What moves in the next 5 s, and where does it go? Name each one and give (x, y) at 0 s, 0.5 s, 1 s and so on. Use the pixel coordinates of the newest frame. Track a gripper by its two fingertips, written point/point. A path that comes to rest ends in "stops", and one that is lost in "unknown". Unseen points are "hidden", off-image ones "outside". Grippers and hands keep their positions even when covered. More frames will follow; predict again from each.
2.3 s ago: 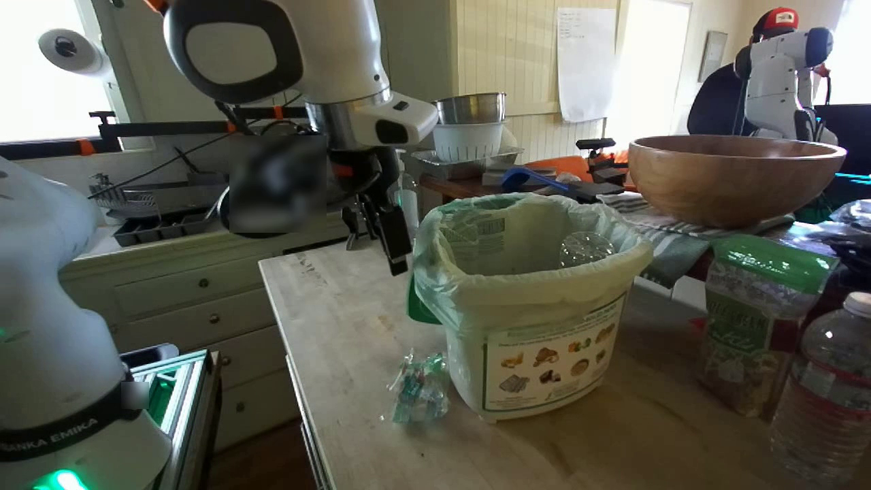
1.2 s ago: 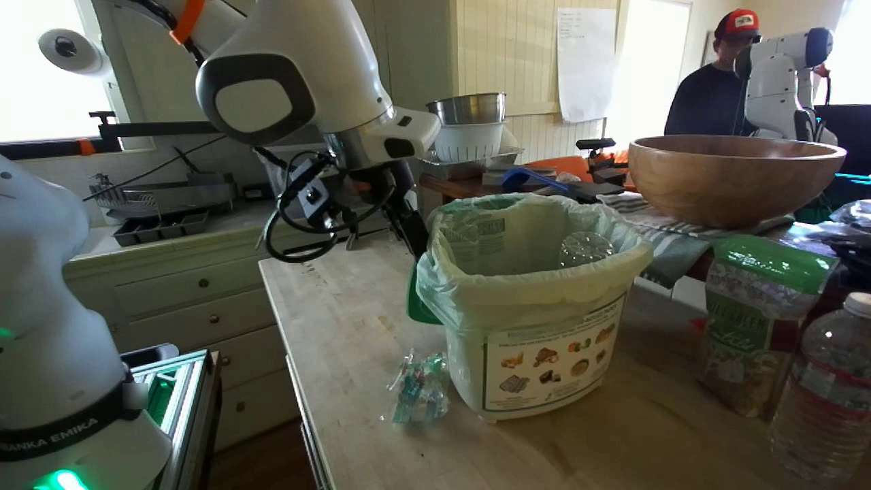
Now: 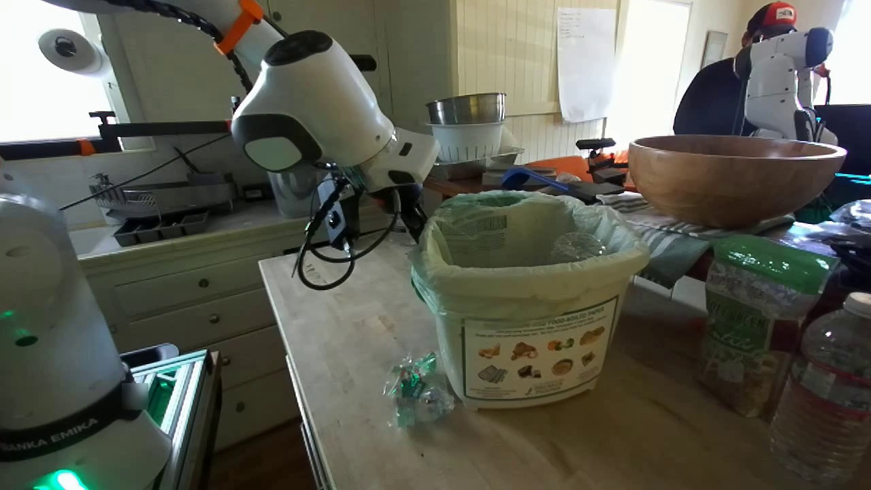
white compost bin with liner: (527, 297) (533, 297) (542, 298) (558, 304) (583, 316) (585, 315) (584, 309) (584, 306) (584, 306) (583, 305) (565, 284)
green bin lid: hidden hidden hidden (475, 271) (476, 288) (474, 283) (479, 274) (482, 267) (482, 263) (480, 260) (471, 236)
gripper: (440, 256)/(422, 225) (445, 254)/(428, 220) (450, 267)/(431, 235) (451, 305)/(424, 275) (471, 325)/(436, 298) (467, 314)/(438, 282) (465, 296)/(444, 258) (473, 271)/(456, 230) (473, 272)/(465, 254) (471, 272)/(470, 269) (459, 249)/(458, 245)

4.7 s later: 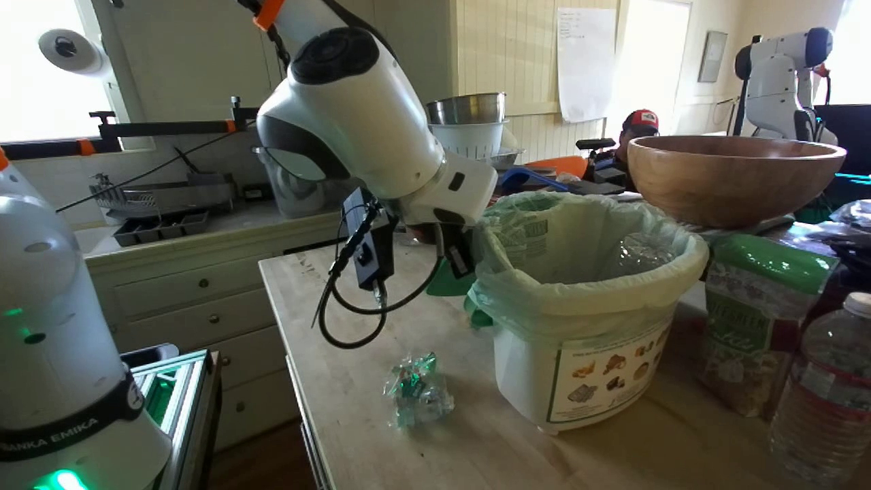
white compost bin with liner: (582, 305) (557, 274) (546, 259) (565, 274) (577, 287) (583, 296) (589, 305) (594, 304) (600, 302) (605, 301) (608, 301)
green bin lid: (479, 259) (466, 224) (463, 217) (475, 241) (482, 258) (486, 269) (489, 280) (495, 277) (501, 271) (507, 267) (509, 267)
gripper: (469, 269)/(467, 266) (456, 235)/(455, 231) (456, 231)/(455, 228) (473, 250)/(471, 248) (482, 286)/(480, 283) (483, 310)/(471, 290) (475, 315)/(460, 275) (478, 296)/(465, 255) (486, 292)/(474, 249) (485, 292)/(474, 252) (481, 306)/(476, 290)

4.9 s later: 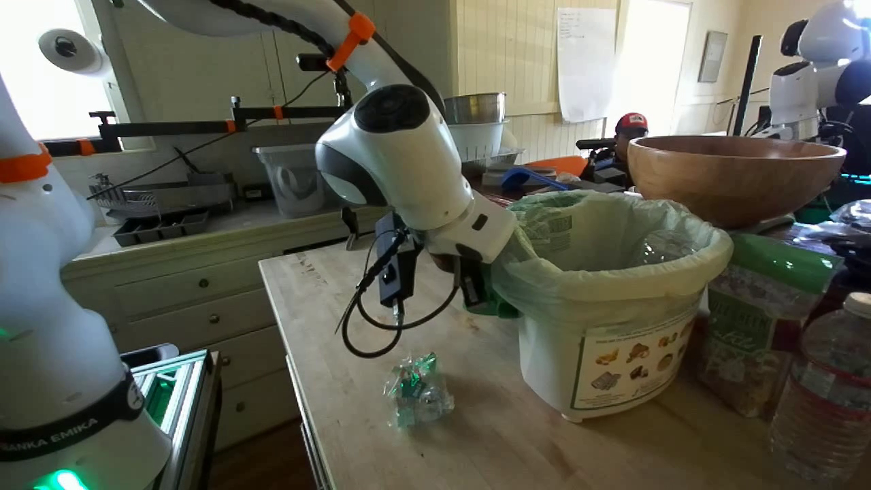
white compost bin with liner: (607, 301) (611, 302) (606, 299) (587, 291) (563, 281) (554, 279) (552, 277) (557, 275) (565, 271) stops
green bin lid: (509, 267) (511, 267) (503, 265) (485, 260) (464, 253) (450, 247) (443, 233) (438, 216) (435, 203) (435, 199) hidden
gripper: (482, 305)/(476, 286) (481, 305)/(479, 301) (479, 304)/(477, 301) (468, 292)/(466, 289) (442, 283)/(439, 280) (416, 288)/(413, 285) (400, 270)/(397, 266) (392, 252)/(391, 248) (407, 238)/(406, 232) (404, 228)/(404, 223) (400, 207)/(400, 202)

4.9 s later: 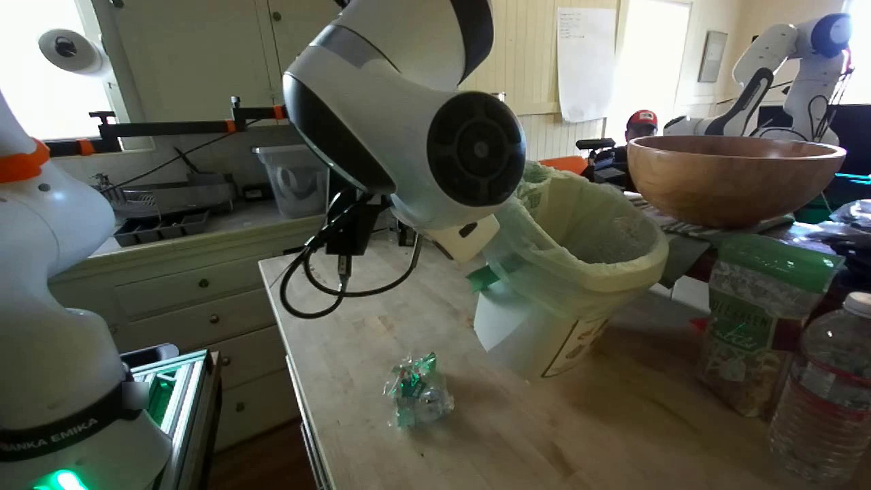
white compost bin with liner: (562, 268) (566, 264) (568, 259) (568, 257) (568, 255) (569, 258) (572, 263) (581, 278) (578, 287) stops
gripper: (399, 210)/(400, 205) (411, 191)/(411, 186) (421, 194)/(421, 190) (422, 205)/(422, 201) (427, 176)/(427, 171) (420, 159)/(421, 155) (418, 159)/(420, 155) (416, 157)/(419, 153) (402, 145)/(405, 141) (398, 141)/(401, 137) (405, 121)/(408, 117)

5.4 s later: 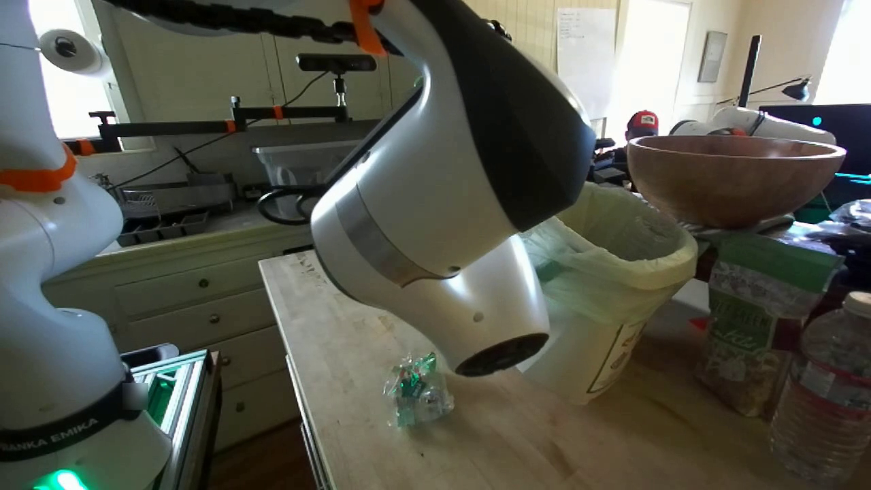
white compost bin with liner: (592, 289) (591, 289) (592, 290) (596, 293) (583, 281) (577, 269) (584, 272) (590, 279) (601, 290) (610, 298) (610, 298)
gripper: (422, 109)/(426, 105) (425, 119)/(430, 116) (424, 112)/(429, 110) (435, 110)/(440, 108) (419, 124)/(425, 122) (410, 137)/(415, 136) (434, 122)/(440, 120) (452, 111)/(460, 110) (462, 113)/(478, 110) (467, 143)/(526, 136) (471, 136)/(544, 121)

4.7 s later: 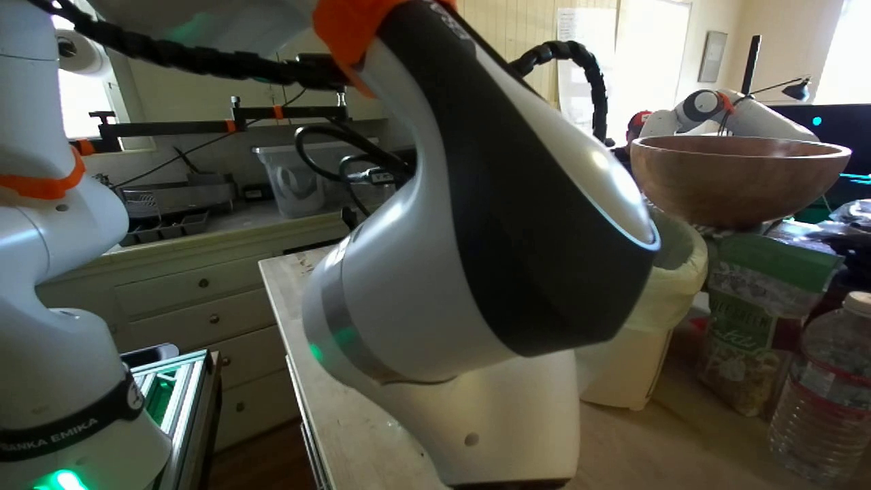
white compost bin with liner: (610, 298) (610, 298) (610, 295) (621, 297) (626, 299) (628, 300) (631, 302) (638, 303) (648, 303) (658, 308) (657, 309)
green bin lid: hidden hidden hidden hidden hidden hidden (559, 118) hidden hidden (581, 110) (573, 113)
gripper: (465, 145)/(535, 136) (477, 131)/(550, 112) (505, 129)/(577, 101) (521, 130)/(593, 96) (511, 145)/(584, 117) (515, 133)/(593, 95) (529, 115)/(610, 64) (533, 140)/(598, 85) (541, 133)/(600, 69) (548, 147)/(620, 88) (545, 147)/(623, 93)

